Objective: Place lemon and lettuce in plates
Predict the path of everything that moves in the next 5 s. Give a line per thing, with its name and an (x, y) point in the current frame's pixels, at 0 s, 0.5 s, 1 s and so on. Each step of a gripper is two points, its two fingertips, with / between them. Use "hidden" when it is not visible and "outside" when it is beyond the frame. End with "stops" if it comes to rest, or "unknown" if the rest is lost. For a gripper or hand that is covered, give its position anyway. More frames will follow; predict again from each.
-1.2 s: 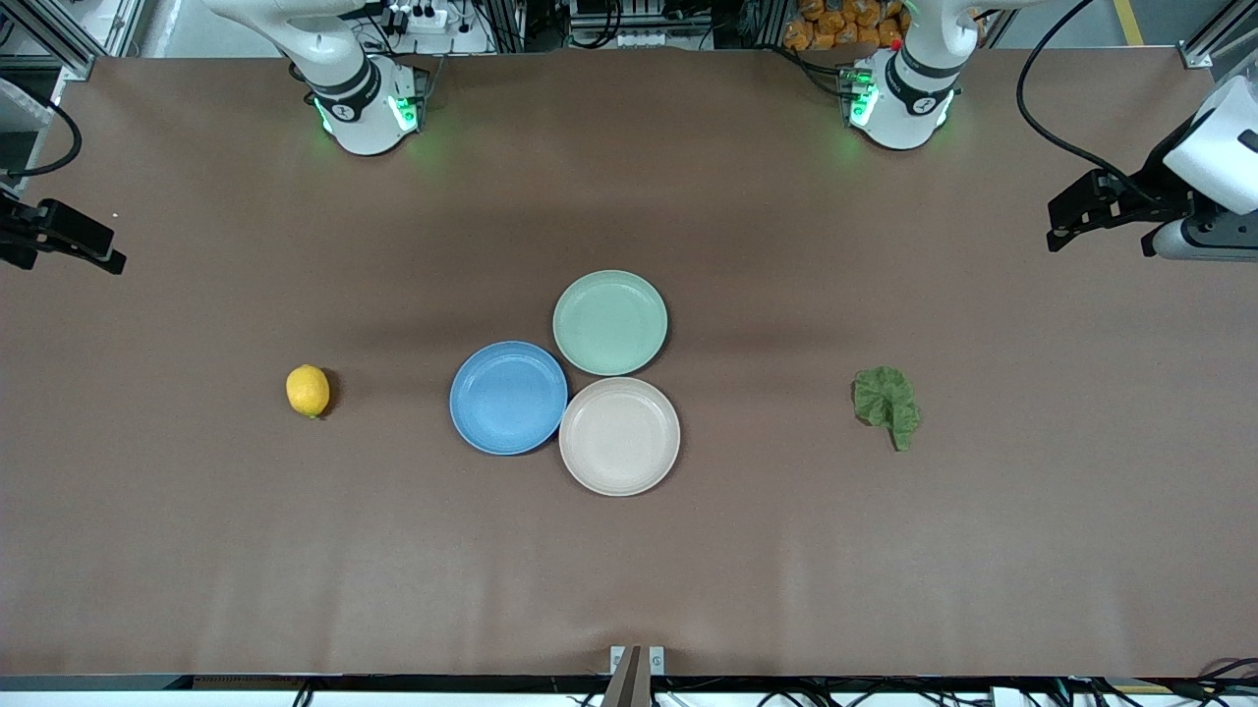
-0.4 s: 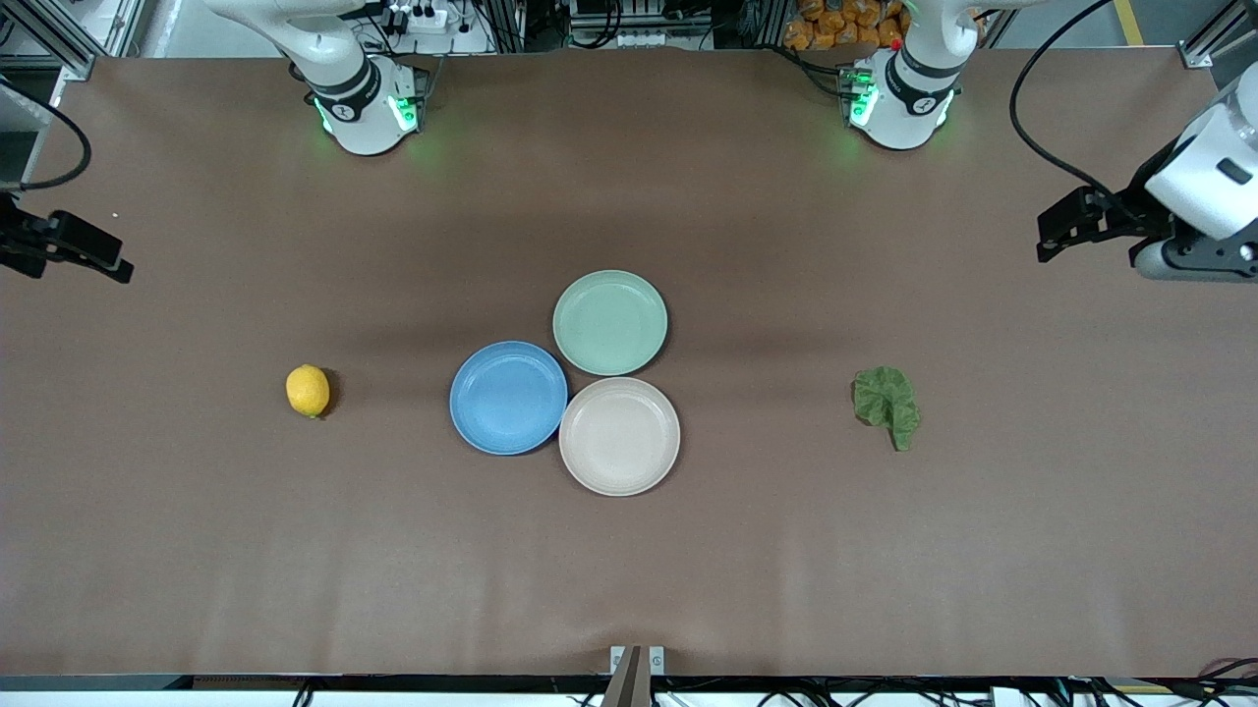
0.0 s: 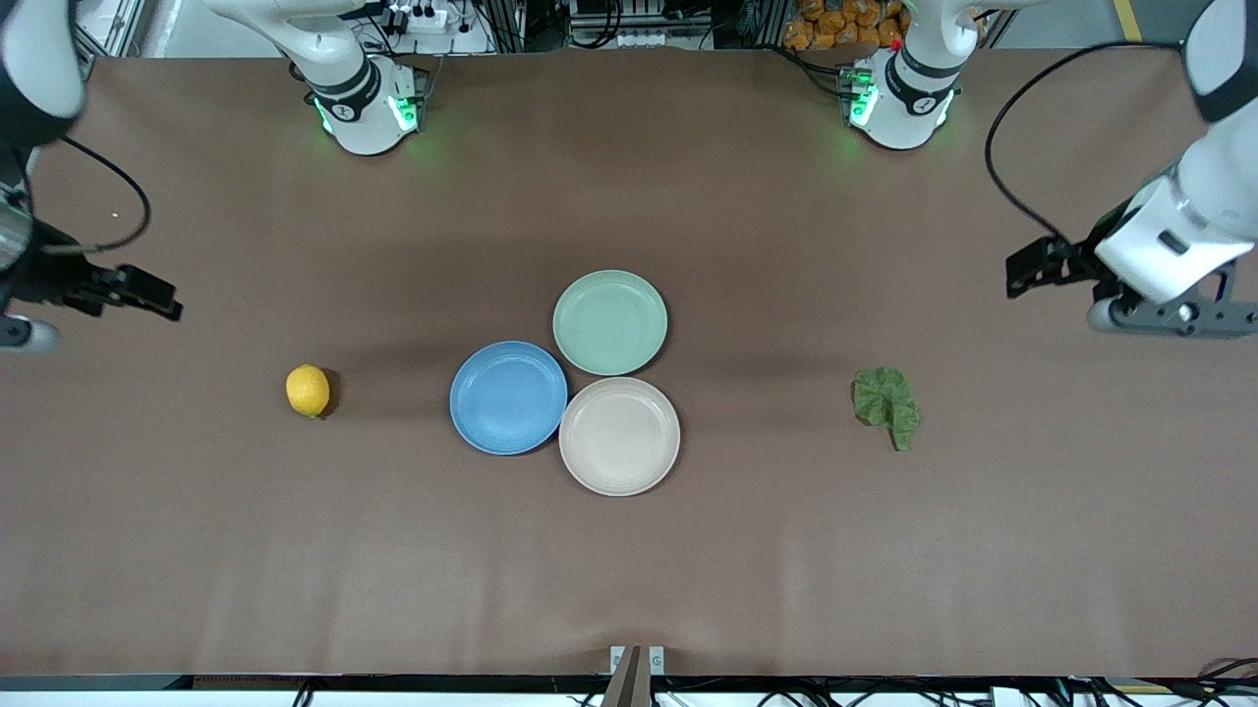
yellow lemon: (307, 391) (307, 391) (307, 391) (307, 391) (309, 395) (311, 395) (340, 398) (368, 401) (414, 402) (474, 401) (502, 401)
green lettuce leaf: (889, 405) (889, 405) (889, 405) (889, 405) (889, 404) (889, 402) (891, 402) (893, 401) (883, 405) (861, 414) (813, 420)
robot's left gripper: (1010, 295)/(1089, 299) (948, 376)/(1018, 382) (895, 409)/(958, 414) (866, 408)/(922, 415) (857, 406)/(909, 413) (853, 400)/(904, 409) (854, 397)/(902, 406) (870, 401)/(891, 405) (878, 409)/(880, 410) (862, 429)/(864, 429) (807, 427)/(810, 426)
robot's right gripper: (105, 311)/(177, 315) (192, 347)/(253, 350) (241, 367)/(296, 370) (265, 386)/(317, 386) (280, 389)/(330, 389) (291, 390)/(328, 390) (290, 392)/(325, 393) (325, 400)/(362, 398) (407, 391)/(442, 391) (470, 392)/(505, 393) (490, 394)/(524, 396)

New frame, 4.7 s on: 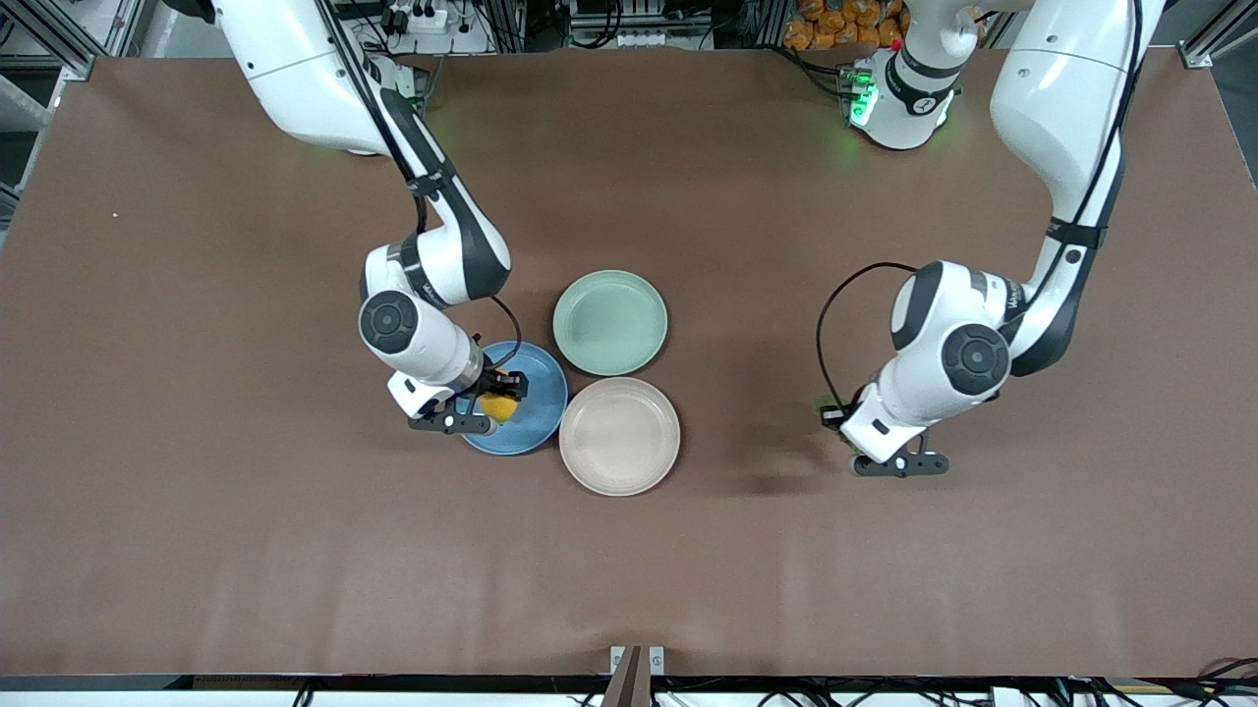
green lettuce leaf: (851, 418) (784, 422) (716, 425) (652, 428) (632, 434) (617, 438) stops
robot's left gripper: (840, 429)/(842, 429) (781, 422)/(783, 422) (701, 431)/(703, 431) (646, 435)/(648, 434) (610, 425)/(629, 423) (629, 444)/(680, 437) (703, 458)/(758, 447) (791, 463)/(848, 449) (890, 427)/(950, 415) (908, 358)/(968, 350) (974, 330)/(1040, 324)
robot's right gripper: (483, 393)/(517, 395) (492, 395)/(526, 396) (484, 396)/(532, 397) (484, 402)/(535, 403) (407, 405)/(461, 409) (283, 384)/(336, 384) (196, 355)/(254, 359) (131, 321)/(197, 323) (77, 274)/(153, 275) (33, 241)/(116, 242) (15, 228)/(101, 229)

